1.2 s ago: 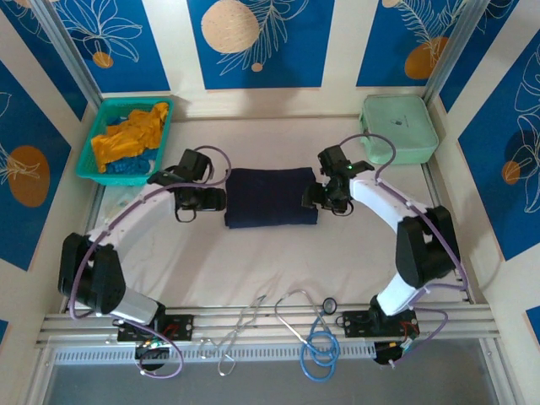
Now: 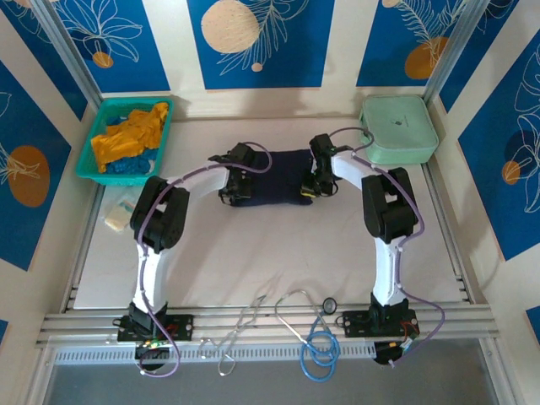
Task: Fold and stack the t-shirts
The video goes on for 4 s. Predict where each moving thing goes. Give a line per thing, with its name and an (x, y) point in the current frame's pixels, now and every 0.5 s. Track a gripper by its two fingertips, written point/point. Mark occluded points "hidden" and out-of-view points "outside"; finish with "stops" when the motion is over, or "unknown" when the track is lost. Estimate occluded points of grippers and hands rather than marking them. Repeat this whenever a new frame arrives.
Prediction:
folded navy t-shirt: (271, 178) (270, 145) (271, 139) stops
robot's left gripper: (237, 194)/(237, 194) (236, 157)/(237, 157) (232, 151)/(240, 153) (218, 132)/(242, 141) (187, 101)/(220, 109) (162, 162)/(196, 166) (156, 201)/(187, 203) (156, 186)/(186, 188) (163, 189)/(191, 192)
robot's right gripper: (308, 194)/(308, 194) (304, 163)/(304, 163) (302, 154)/(308, 156) (303, 141)/(324, 149) (320, 125)/(347, 134) (345, 175)/(375, 181) (341, 208)/(369, 206) (339, 192)/(365, 189) (340, 187)/(367, 184)

